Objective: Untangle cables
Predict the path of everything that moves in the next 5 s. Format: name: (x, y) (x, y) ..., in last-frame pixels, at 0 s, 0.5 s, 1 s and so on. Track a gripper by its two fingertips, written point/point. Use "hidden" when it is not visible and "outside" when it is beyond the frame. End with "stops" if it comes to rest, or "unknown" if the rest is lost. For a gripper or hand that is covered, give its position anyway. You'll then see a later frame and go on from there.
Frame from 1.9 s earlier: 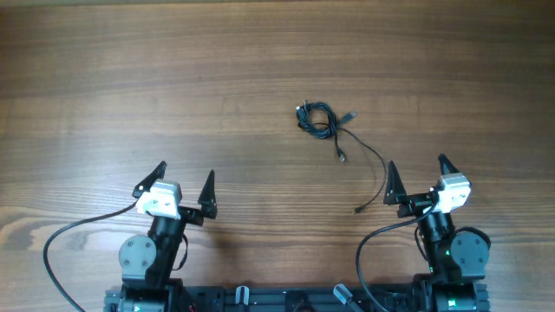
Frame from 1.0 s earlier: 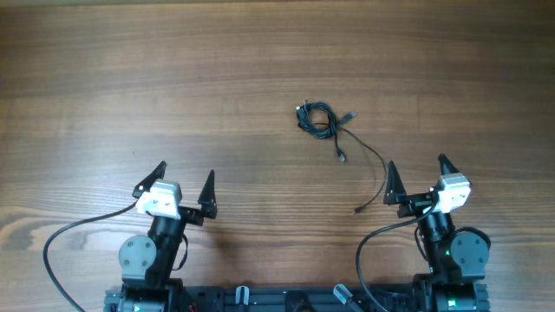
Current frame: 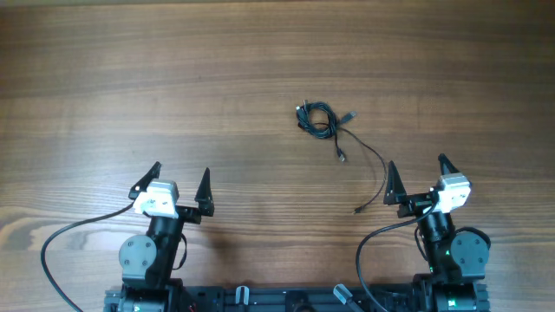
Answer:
robot's left gripper: (159, 163)/(205, 168) (158, 163)/(204, 168) (159, 164)/(204, 168) (159, 168)/(199, 167) (163, 149)/(204, 145) (187, 155)/(223, 153) (203, 154)/(241, 152) (241, 126)/(282, 134) (241, 118)/(283, 125) (245, 95)/(288, 99) (245, 89)/(287, 89)

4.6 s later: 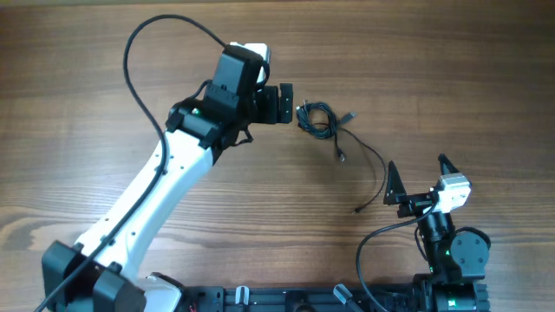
tangled black cable bundle: (326, 128) (326, 128) (326, 128) (326, 128) (326, 128) (326, 128) (326, 130) (313, 138) (288, 157) (279, 171) (277, 171)
robot's left gripper: (247, 93)/(290, 96) (239, 79)/(280, 77) (262, 95)/(300, 94) (306, 133)/(324, 133) (301, 150)/(301, 150) (268, 131)/(302, 145) (300, 130)/(328, 122) (298, 133)/(298, 133) (275, 137)/(275, 137) (262, 147)/(285, 165) (254, 139)/(292, 156)

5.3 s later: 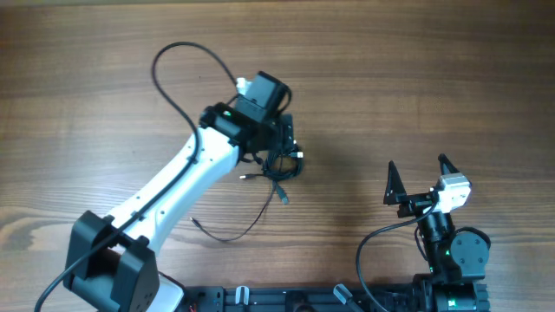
tangled black cable bundle: (277, 171) (277, 171) (277, 171) (277, 171) (277, 171) (277, 171) (279, 170) (281, 168) (284, 166) (267, 160) (265, 165)
robot's left gripper: (240, 134)/(283, 131) (239, 141)/(280, 131) (241, 142)/(282, 131) (241, 142)/(282, 132) (242, 139)/(283, 129) (248, 138)/(288, 124) (254, 151)/(277, 142) (254, 152)/(278, 157) (276, 159)/(276, 159) (255, 156)/(255, 156) (242, 168)/(278, 149)

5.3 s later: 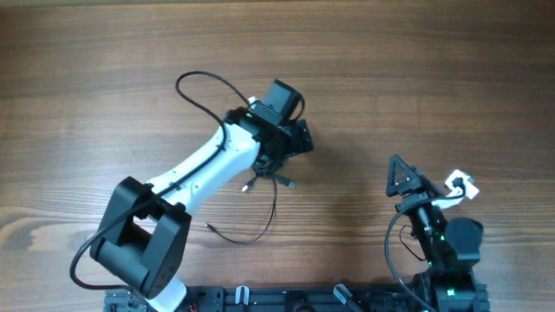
tangled black cable bundle: (265, 165) (265, 165) (265, 165) (265, 165) (267, 162) (280, 154) (297, 148) (297, 148) (295, 146) (287, 141) (281, 138)
robot's left gripper: (270, 153)/(306, 142) (278, 148)/(302, 146) (286, 136)/(299, 131) (232, 144)/(268, 153) (252, 160)/(253, 160) (286, 153)/(292, 136) (292, 105)/(325, 119) (283, 106)/(298, 137) (278, 108)/(288, 129) (278, 113)/(278, 113) (237, 113)/(274, 107)
robot's right gripper: (392, 158)/(408, 169) (371, 168)/(380, 189) (363, 172)/(373, 191) (360, 177)/(371, 196) stops

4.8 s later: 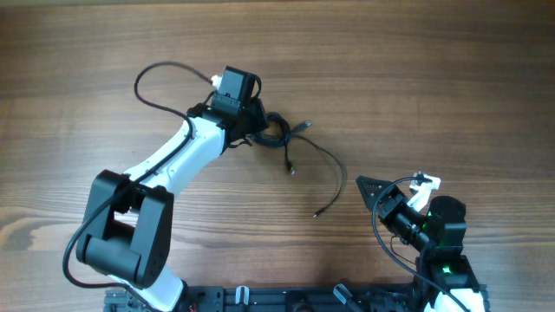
tangled black cable bundle: (281, 138) (281, 138) (281, 138) (277, 117) (274, 105) (274, 130) (271, 127) (276, 120) (294, 146) (294, 155) (291, 150)
robot's left gripper: (245, 123)/(265, 114) (247, 81)/(271, 113) (272, 94)/(278, 126) (289, 108)/(289, 108) (249, 120)/(253, 119) (239, 142)/(265, 136) (255, 139)/(256, 138) (254, 128)/(254, 128) (270, 150)/(271, 150) (280, 159)/(281, 159) (277, 146)/(277, 146)
robot's right gripper: (359, 179)/(372, 196) (359, 179)/(372, 196) (360, 179)/(373, 196) (361, 179)/(374, 195) (359, 181)/(372, 196) (357, 182)/(372, 196) (355, 183)/(372, 195) (349, 183)/(353, 183) (304, 181)/(305, 181) (290, 162)/(291, 161) (290, 156)/(293, 155)

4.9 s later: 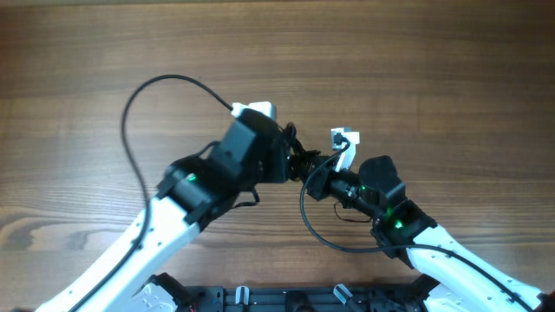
tangled black cable bundle: (294, 153) (280, 142) (278, 139) (289, 148) (274, 139) (290, 166) (302, 159) (302, 154) (302, 150) stops
robot's left gripper: (281, 150)/(281, 150) (247, 137)/(248, 137) (260, 142)/(260, 142) (287, 149)/(288, 149) (259, 132)/(259, 132) (273, 154)/(273, 154) (275, 156)/(284, 167) (268, 139)/(283, 150) (287, 143)/(302, 156) (262, 125)/(279, 132) (272, 143)/(292, 155)
robot's right gripper: (291, 158)/(292, 158) (304, 177)/(317, 170) (288, 158)/(294, 157) (285, 155)/(287, 155) (304, 161)/(315, 160) (296, 174)/(305, 158) (305, 159)/(305, 158) (312, 152)/(312, 153) (303, 156)/(303, 157) stops

